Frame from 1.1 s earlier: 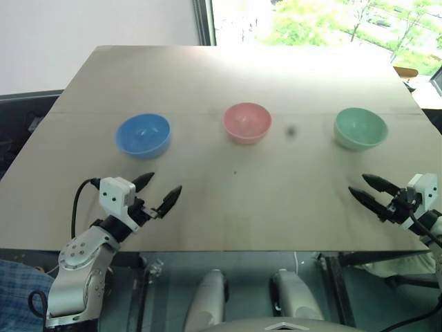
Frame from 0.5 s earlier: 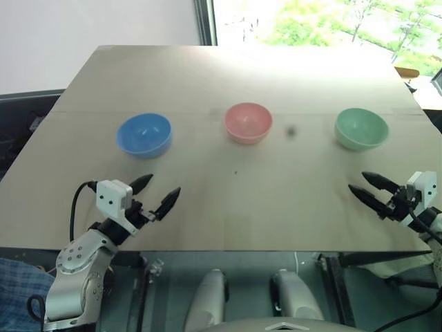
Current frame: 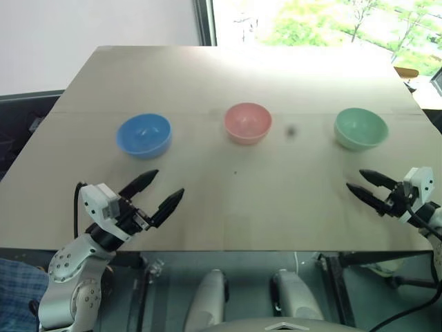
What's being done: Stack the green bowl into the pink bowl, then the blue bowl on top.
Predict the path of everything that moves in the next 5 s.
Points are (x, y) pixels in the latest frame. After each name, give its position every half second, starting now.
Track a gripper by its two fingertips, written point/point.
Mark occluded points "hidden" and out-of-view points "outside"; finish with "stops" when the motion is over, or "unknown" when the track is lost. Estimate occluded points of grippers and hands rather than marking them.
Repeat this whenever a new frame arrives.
pink bowl: (247, 123) (247, 123) (247, 123) (246, 122) (240, 120) (238, 137) (240, 160) stops
green bowl: (360, 129) (360, 129) (360, 129) (360, 129) (360, 129) (360, 129) (360, 129) (360, 129) (360, 129) (362, 128) (345, 116)
left gripper: (159, 169)/(184, 188) (159, 161)/(185, 181) (162, 156)/(189, 176) (168, 165)/(196, 186) (165, 167)/(193, 187) (166, 165)/(194, 186) (172, 160)/(198, 183) (180, 156)/(206, 181) (205, 147)/(228, 177) (213, 144)/(234, 174) (207, 145)/(229, 174)
right gripper: (359, 170)/(346, 183) (313, 149)/(307, 166) (265, 129)/(267, 150) (249, 130)/(251, 147) (246, 140)/(247, 145) (242, 159)/(243, 164) (250, 174)/(255, 189) (272, 149)/(278, 182) (335, 120)/(326, 148) (357, 137)/(349, 152) (333, 135)/(330, 138)

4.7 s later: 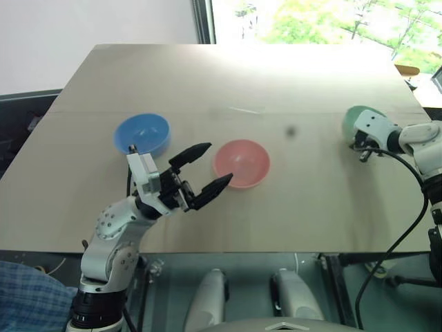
green bowl: (366, 127) (331, 109) (295, 133) (258, 156) (243, 164) stops
blue bowl: (143, 136) (143, 136) (143, 136) (143, 136) (143, 136) (143, 136) (137, 138) (155, 91) (227, 128) (245, 143) (246, 147)
left gripper: (211, 143)/(233, 174) (204, 146)/(226, 175) (198, 146)/(220, 173) (192, 145)/(214, 171) (169, 139)/(193, 161) (150, 140)/(173, 162) (154, 149)/(163, 158) (172, 108)/(175, 114) (229, 149)/(232, 155) (216, 157)/(222, 168) (183, 152)/(193, 167)
right gripper: (353, 142)/(349, 147) (320, 129)/(316, 133) (297, 126)/(292, 142) (273, 122)/(269, 152) (295, 124)/(289, 158) (319, 124)/(310, 158) (319, 123)/(310, 156) (317, 122)/(308, 156) (316, 124)/(308, 158) (328, 131)/(319, 162) (343, 140)/(333, 166)

